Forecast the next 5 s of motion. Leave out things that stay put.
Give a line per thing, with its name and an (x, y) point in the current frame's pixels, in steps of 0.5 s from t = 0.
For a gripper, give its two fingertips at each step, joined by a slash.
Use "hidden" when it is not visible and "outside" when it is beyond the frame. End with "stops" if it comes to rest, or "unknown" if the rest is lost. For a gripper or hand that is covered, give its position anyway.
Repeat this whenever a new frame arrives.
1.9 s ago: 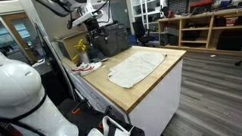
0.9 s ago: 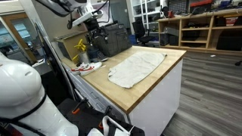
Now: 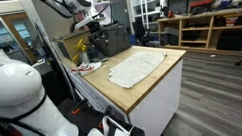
gripper: (107, 46)/(97, 50) (110, 51)/(100, 53) (110, 54)/(101, 56) (110, 56)/(101, 58) (113, 63)/(104, 64) (115, 71)/(106, 70) (118, 77)/(110, 75) (123, 80)/(116, 77) (131, 83)/(125, 79) (134, 86)/(128, 81) (134, 88)/(129, 82)

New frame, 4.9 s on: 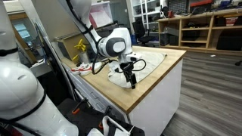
gripper: (134, 88)/(129, 82) (134, 89)/(129, 83) (133, 90)/(129, 85) (131, 87)/(130, 86) (131, 88)/(129, 86) (129, 86)/(129, 86) (129, 86)/(128, 86) (128, 86)/(128, 85) (128, 84)/(127, 84) (128, 82)/(128, 82) (128, 76)/(128, 76)

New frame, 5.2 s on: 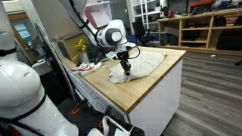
gripper: (128, 75)/(128, 75) (129, 73)/(128, 73) (131, 73)/(130, 73) (134, 70)/(134, 70) (136, 70)/(136, 70) (140, 69)/(140, 69) (142, 69)/(142, 69) (140, 71)/(140, 71) (133, 69)/(133, 69) (130, 69)/(130, 69) (133, 72)/(132, 72)

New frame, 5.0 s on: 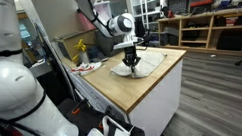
gripper: (133, 72)/(132, 72) (133, 73)/(132, 73) (132, 74)/(132, 74) (136, 76)/(136, 76) (138, 74)/(137, 74) (137, 72)/(137, 72) (140, 71)/(140, 71) (140, 71)/(140, 67) (137, 66)/(138, 60) (134, 66)/(134, 60) (123, 68)/(122, 63)

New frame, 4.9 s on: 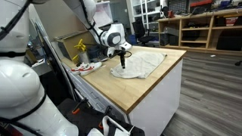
gripper: (125, 68)/(124, 62) (117, 70)/(117, 65) (110, 70)/(113, 65) (110, 72)/(114, 68) (109, 67)/(113, 64) (108, 66)/(112, 64) (109, 69)/(113, 67) (110, 71)/(114, 69) (111, 71)/(114, 69) stops

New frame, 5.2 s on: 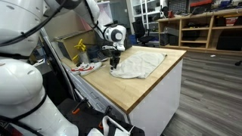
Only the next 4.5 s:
gripper: (112, 70)/(115, 68) (112, 71)/(115, 70) (113, 73)/(113, 73) (113, 72)/(113, 72) (112, 63)/(112, 63) (110, 63)/(110, 63) (109, 65)/(111, 64) (111, 68)/(115, 67) (112, 73)/(116, 72) (111, 73)/(115, 72)

